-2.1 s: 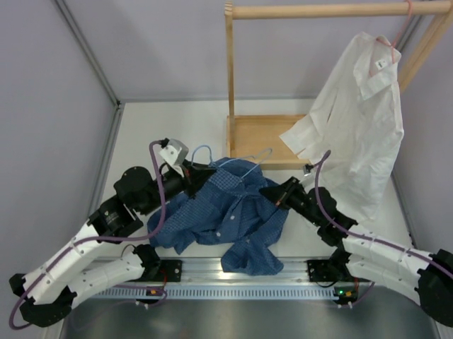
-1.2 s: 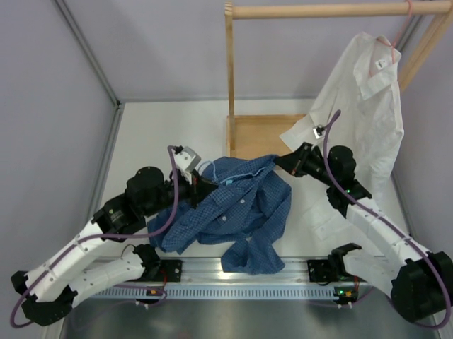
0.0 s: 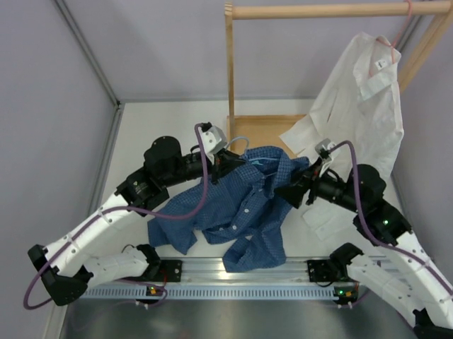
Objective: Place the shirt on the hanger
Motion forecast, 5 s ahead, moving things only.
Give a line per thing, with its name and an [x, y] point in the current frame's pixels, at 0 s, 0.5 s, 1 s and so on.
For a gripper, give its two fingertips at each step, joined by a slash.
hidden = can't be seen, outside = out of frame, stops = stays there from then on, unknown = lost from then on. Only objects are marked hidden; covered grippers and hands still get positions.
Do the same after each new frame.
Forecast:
blue checkered shirt: [237, 208] [237, 214] [238, 216] [242, 213] [253, 204] [258, 203] [256, 196] [258, 195] [265, 205] [270, 216] [269, 217]
light blue hanger: [255, 165] [264, 186] [270, 198] [277, 191] [292, 180] [291, 178] [277, 158] [283, 153] [287, 168] [291, 184] [290, 189]
robot's left gripper: [244, 159]/[245, 159] [257, 178]/[257, 178] [262, 191]/[262, 191] [244, 152]/[255, 179] [173, 149]/[201, 158] [196, 149]/[196, 149] [183, 142]/[183, 142] [160, 141]/[186, 135] [226, 114]/[237, 142] [271, 160]/[263, 186] [273, 179]/[273, 179]
robot's right gripper: [275, 188]/[286, 177] [268, 194]/[271, 174] [254, 178]/[254, 172] [259, 161]/[259, 161] [283, 140]/[283, 139] [287, 145]/[288, 144] [292, 137]/[292, 136] [291, 125]/[291, 124] [295, 142]/[296, 141] [296, 157]/[296, 156] [291, 159]/[292, 158]

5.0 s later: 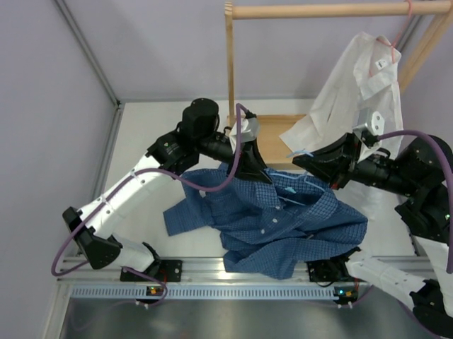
blue checkered shirt: [269, 218] [263, 219] [261, 221] [266, 220] [312, 191] [367, 153] [327, 176] [317, 167] [307, 149] [298, 146] [297, 145]
light blue hanger: [290, 189] [282, 198] [278, 204] [287, 196] [347, 138] [416, 71] [326, 95] [314, 80] [306, 48] [300, 54] [299, 56]
robot's left gripper: [273, 179]/[273, 180] [266, 187]/[265, 188] [258, 197]/[258, 197] [264, 188]/[262, 190] [216, 109]/[237, 134] [155, 153]/[182, 165] [168, 179]/[191, 193] [142, 174]/[170, 176] [123, 176]/[151, 169] stops
robot's right gripper: [292, 159]/[292, 158] [323, 206]/[338, 177] [305, 226]/[307, 205] [309, 212]/[309, 211] [362, 166]/[363, 165] [440, 104]/[441, 103] [334, 127]/[335, 127] [318, 93]/[319, 92] [312, 62]/[313, 62] [299, 70]/[301, 70] [307, 83]/[340, 82]

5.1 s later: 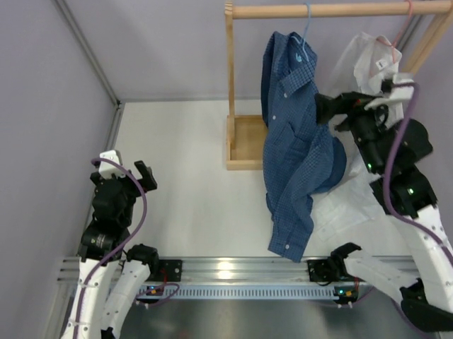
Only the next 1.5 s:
robot's left gripper: [121, 176]/[149, 168] [126, 180]/[153, 174] [129, 180]/[156, 175] [131, 180]/[158, 176]
robot's right gripper: [317, 94]/[350, 92] [334, 164]/[366, 166] [339, 170]/[372, 172] [340, 172]/[373, 173]

